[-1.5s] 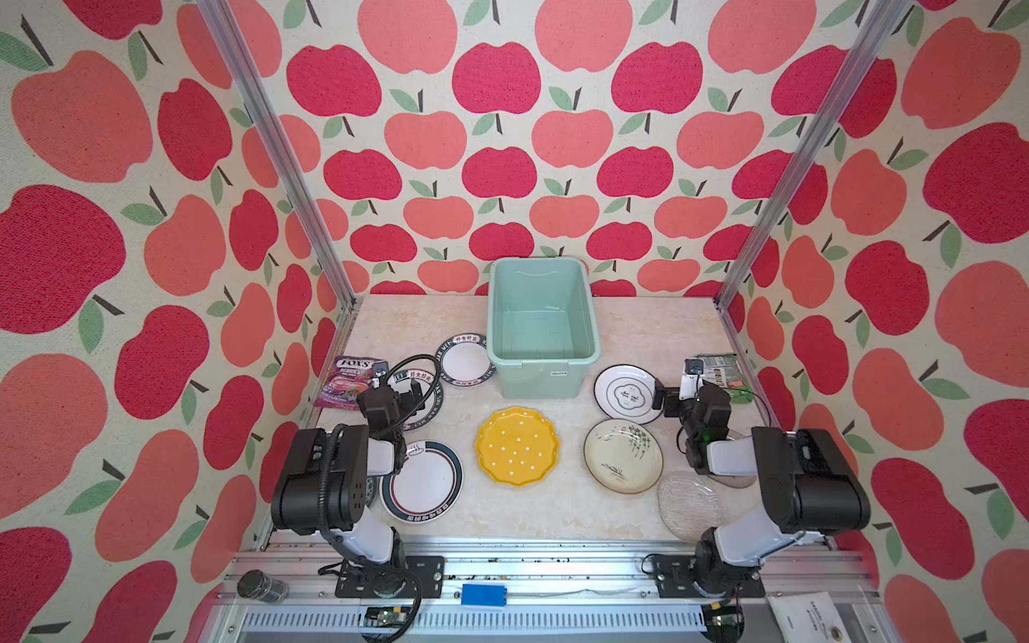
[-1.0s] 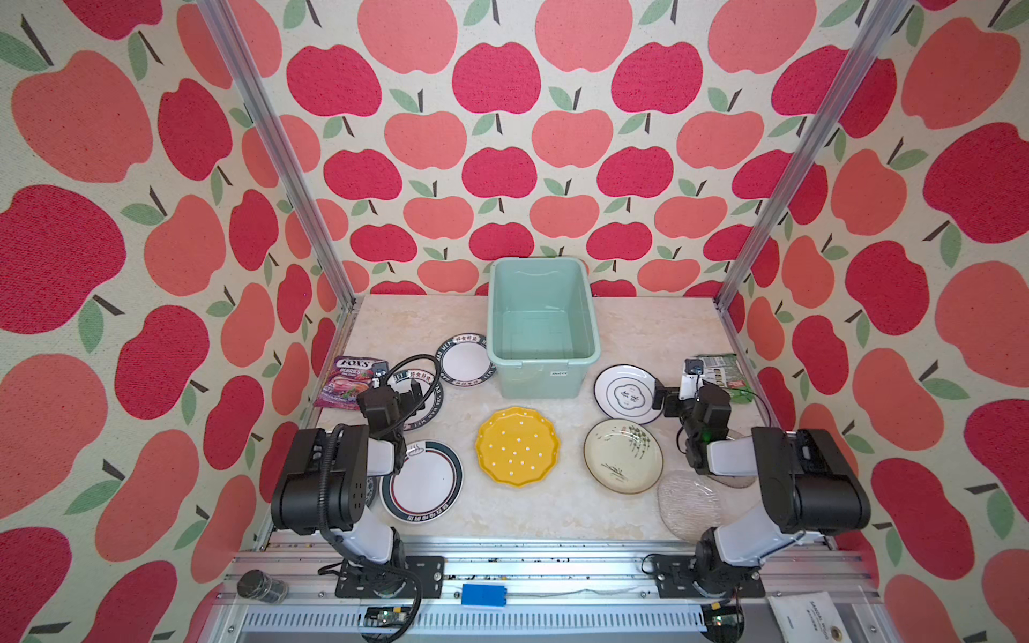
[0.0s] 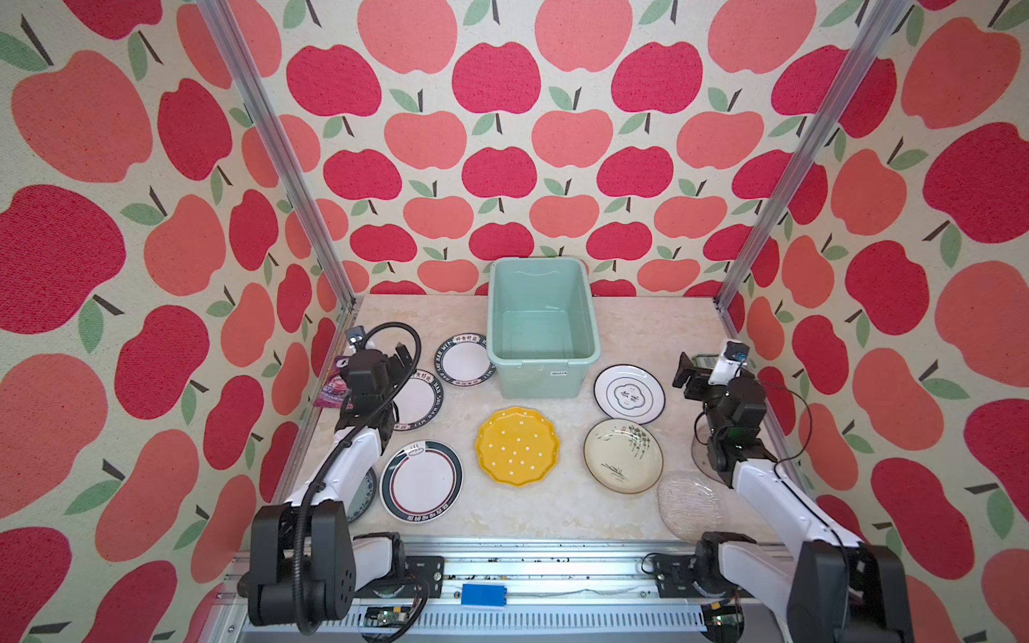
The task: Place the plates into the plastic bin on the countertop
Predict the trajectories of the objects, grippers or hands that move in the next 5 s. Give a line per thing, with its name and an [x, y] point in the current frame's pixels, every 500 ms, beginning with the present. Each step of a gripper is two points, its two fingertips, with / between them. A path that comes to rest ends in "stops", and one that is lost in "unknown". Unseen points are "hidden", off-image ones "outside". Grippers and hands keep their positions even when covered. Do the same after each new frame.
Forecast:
robot's left gripper: [360, 362]/[400, 348] [382, 383]/[408, 357] [436, 415]/[469, 404] [447, 428]/[477, 419] [452, 438]/[480, 432] [460, 448]/[484, 445] [472, 448]/[485, 446] [475, 449]/[478, 448] stops
robot's right gripper: [682, 356]/[725, 363] [658, 356]/[688, 363] [573, 425]/[597, 417] [547, 453]/[571, 443] [535, 458]/[557, 448] [537, 456]/[561, 448] [533, 462]/[556, 454] stops

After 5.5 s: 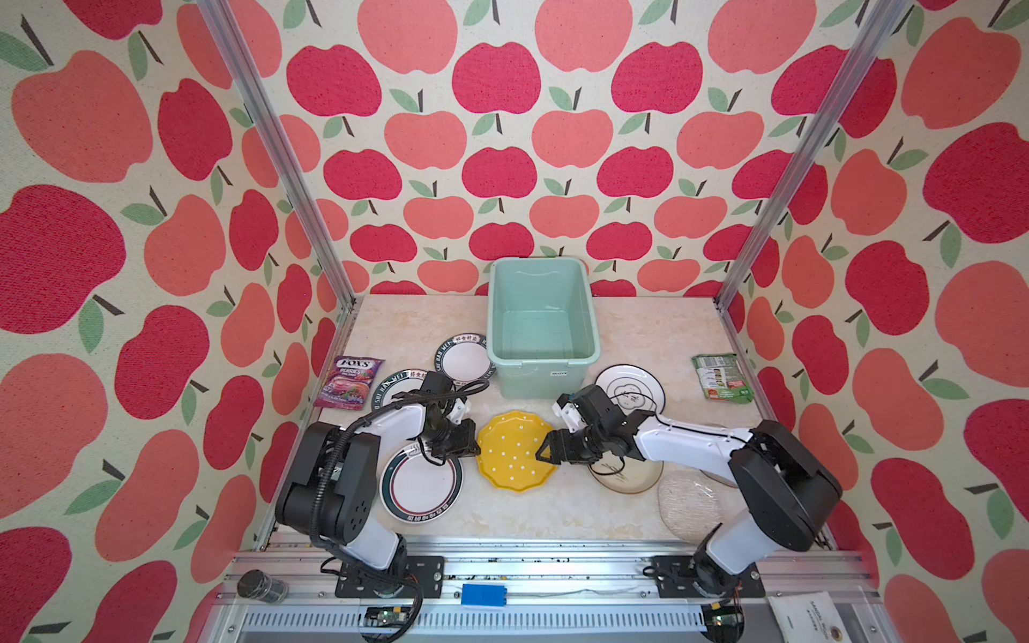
yellow polka-dot plate: [516, 450] [516, 450] [516, 451] [516, 452] [516, 453] [534, 460] [545, 439] [555, 365] [554, 300] [544, 285] [531, 295]
robot's left gripper: [478, 454]/[480, 453] [478, 456]/[480, 455] [477, 459]/[480, 458] [476, 462]/[479, 462] [475, 458]/[487, 456] [470, 417]/[486, 417] [461, 345]/[480, 347] [453, 312]/[473, 313] [452, 313]/[470, 313] [460, 328]/[479, 328] [444, 337]/[469, 338]
robot's right gripper: [536, 457]/[558, 458] [532, 450]/[551, 455] [535, 452]/[546, 455] [535, 448]/[542, 450] [539, 448]/[544, 449] [555, 452]/[561, 452] [570, 430]/[576, 428] [587, 350]/[593, 352] [576, 305]/[582, 309] [562, 288]/[568, 293] [547, 298]/[553, 303]

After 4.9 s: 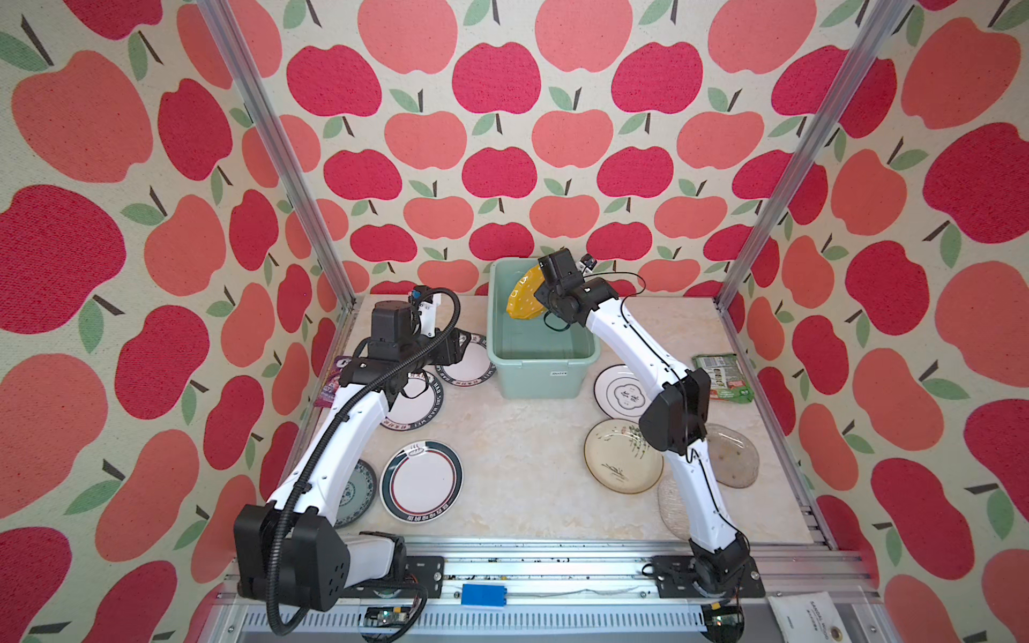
yellow polka-dot plate: [532, 291] [526, 310] [523, 315] [523, 318] [524, 320] [527, 322] [531, 327] stops
robot's left gripper: [447, 336]/[470, 336] [440, 338]/[466, 340] [435, 341]/[462, 344] [435, 346]/[462, 348] [433, 345]/[460, 346] [432, 342]/[459, 343] [432, 342]/[459, 342] [419, 335]/[450, 337] [379, 299]/[426, 303] [400, 301]/[440, 299] [401, 308]/[434, 293]
robot's right gripper: [549, 292]/[555, 297] [543, 309]/[548, 314] [538, 315]/[544, 319] [539, 319]/[544, 323] [539, 318]/[545, 323] [543, 322]/[555, 331] [545, 325]/[563, 334] [535, 311]/[559, 315] [527, 299]/[552, 286] [536, 328]/[566, 298] [587, 302]/[620, 284]

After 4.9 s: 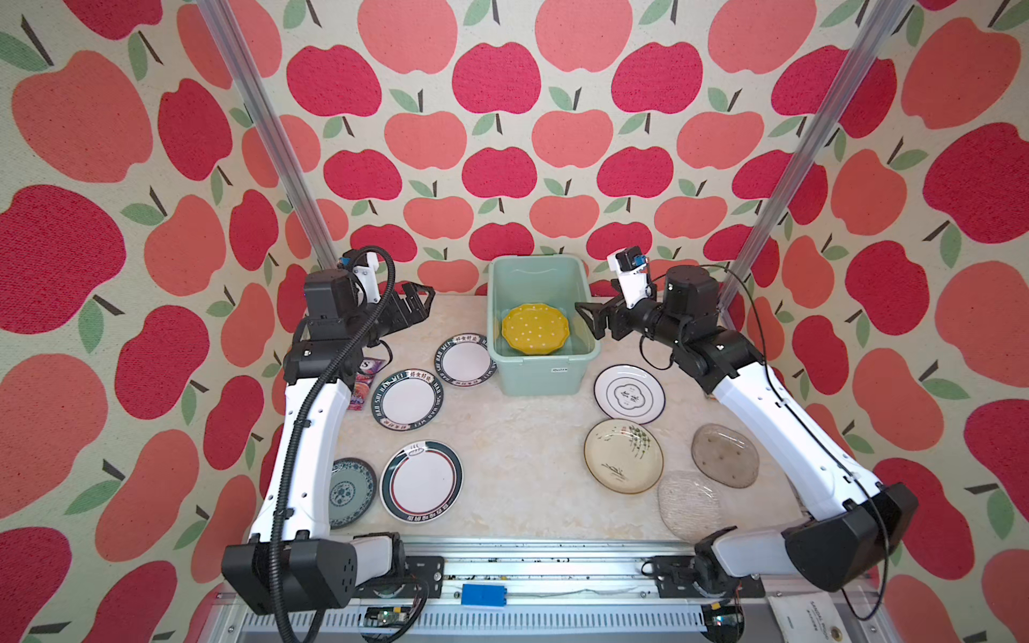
white plate with thin black rim: [629, 394] [629, 394] [629, 394] [629, 394] [629, 394] [628, 393] [628, 388] [636, 371] [653, 329] [637, 294] [614, 267]
robot's left gripper: [398, 305]/[432, 291] [413, 321]/[442, 301] [481, 323]/[511, 311] [544, 305]/[579, 309] [571, 299]/[606, 315] [571, 305]/[607, 321] [569, 306]/[605, 324] [568, 305]/[603, 323] [562, 286]/[597, 302] [517, 274]/[552, 283] [452, 284]/[483, 280]
robot's right gripper: [576, 305]/[610, 284] [644, 316]/[669, 322] [661, 373]/[680, 390] [660, 399]/[676, 416] [656, 409]/[666, 422] [653, 409]/[657, 414] [653, 403]/[654, 404] [661, 386]/[662, 387] [684, 341]/[685, 342] [684, 306]/[685, 307] [642, 286]/[642, 288]

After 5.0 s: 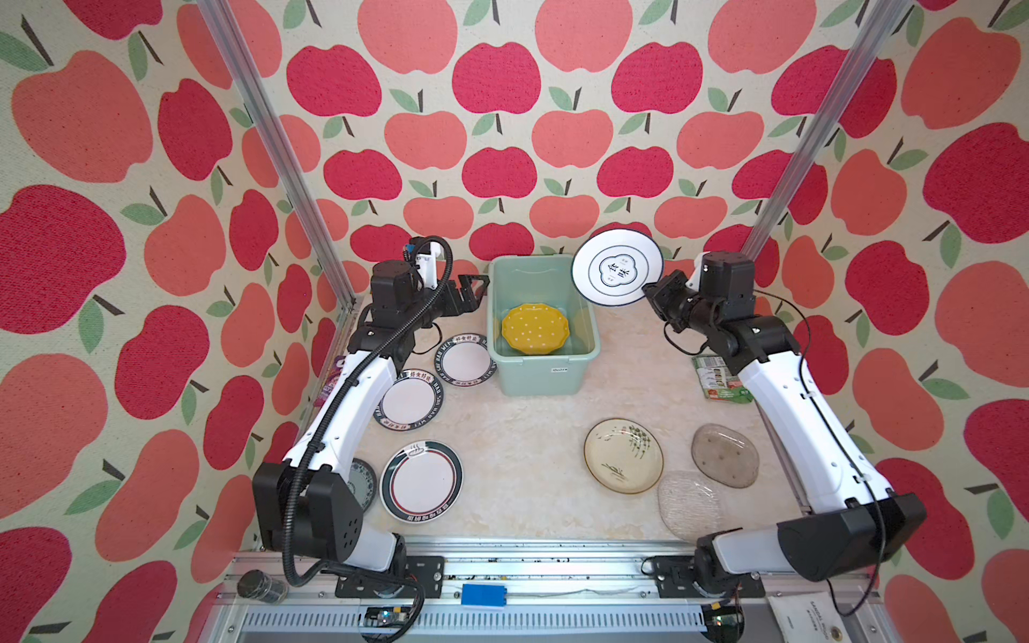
yellow polka-dot plate: [534, 330] [534, 330] [534, 330] [534, 330] [534, 330] [534, 330] [543, 332] [558, 338] stops
white plate with thin black rim: [617, 267] [568, 264] [550, 265] [548, 281] [549, 299] [551, 314] [561, 324] [577, 332] [570, 329] [563, 326] [560, 331]
mint green plastic bin: [542, 323] [542, 323] [542, 323] [542, 323] [542, 323] [543, 324] [554, 328] [570, 333] stops
robot's left gripper: [457, 283]/[488, 279] [425, 299]/[460, 301] [408, 307]/[448, 313] [411, 310]/[452, 317] [418, 316]/[457, 323] [422, 313]/[461, 320] [428, 310]/[466, 316] [435, 304]/[473, 310] [437, 303]/[474, 311] [436, 304]/[474, 312] [436, 313]/[473, 321]
robot's right gripper: [645, 287]/[646, 288] [587, 280]/[587, 281] [567, 283]/[568, 285] [564, 298]/[565, 299] [567, 313]/[568, 315] [569, 326]/[570, 327] [578, 332]/[579, 333] [601, 342]/[602, 344] [588, 333]/[588, 334] [580, 328]/[581, 329] [573, 343]/[573, 345]

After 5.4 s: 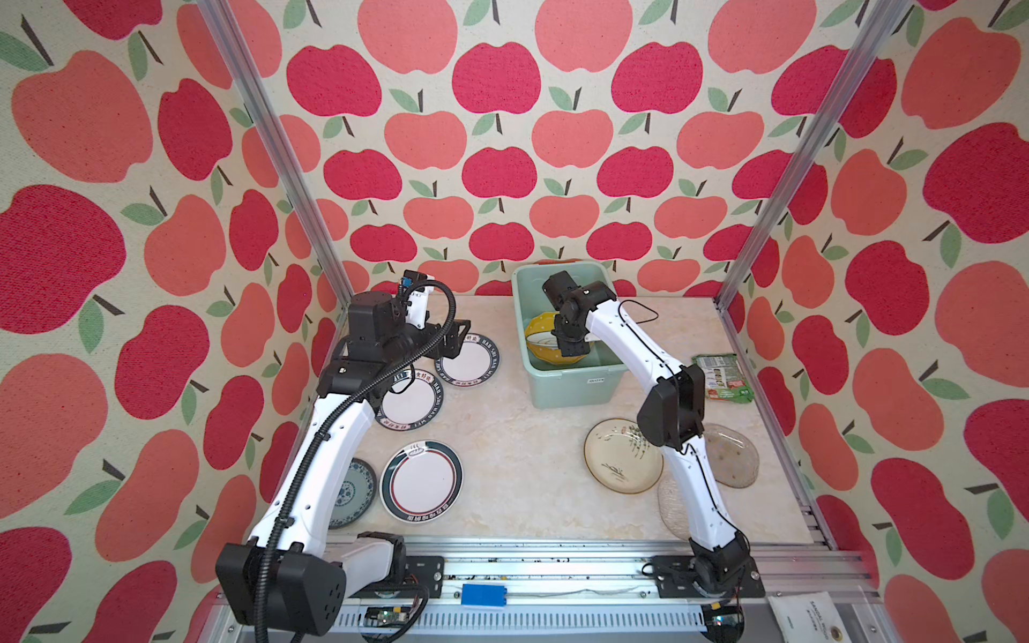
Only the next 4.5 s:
robot's left gripper: [430, 315]/[468, 324] [426, 319]/[465, 327] [425, 310]/[464, 320] [424, 309]/[464, 319] [409, 305]/[451, 307] [382, 315]/[421, 298] [405, 353]/[432, 329] [422, 357]/[449, 345] [430, 357]/[455, 350] [434, 349]/[457, 343]
robot's right gripper: [567, 346]/[567, 348] [564, 345]/[564, 347] [562, 348]/[563, 353] [564, 347]/[564, 353] [559, 327]/[565, 348] [557, 301]/[573, 318] [556, 308]/[574, 311] [553, 326]/[566, 323] [546, 358]/[558, 340] [544, 352]/[553, 330]

